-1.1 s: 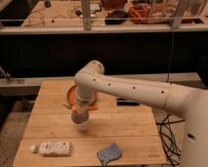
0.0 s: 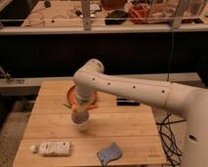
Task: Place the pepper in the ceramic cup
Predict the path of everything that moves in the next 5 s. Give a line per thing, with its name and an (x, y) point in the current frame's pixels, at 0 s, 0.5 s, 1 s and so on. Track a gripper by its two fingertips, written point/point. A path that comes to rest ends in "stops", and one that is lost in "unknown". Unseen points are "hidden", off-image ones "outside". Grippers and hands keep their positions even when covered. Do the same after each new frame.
orange pepper with stem: (81, 107) (83, 109) (85, 111) (85, 112) (83, 111) (79, 109) (73, 110) (70, 111) (69, 113) (70, 114) (71, 115)
robot's right gripper: (81, 106)/(80, 105) (83, 108)/(83, 107) (84, 110)/(84, 108) (84, 110)/(84, 109) (83, 109)/(82, 108) (78, 108)/(78, 106) (73, 109)/(73, 107) (68, 111)/(68, 109) (69, 113)/(68, 111) (70, 114)/(70, 112) (72, 117)/(71, 111)

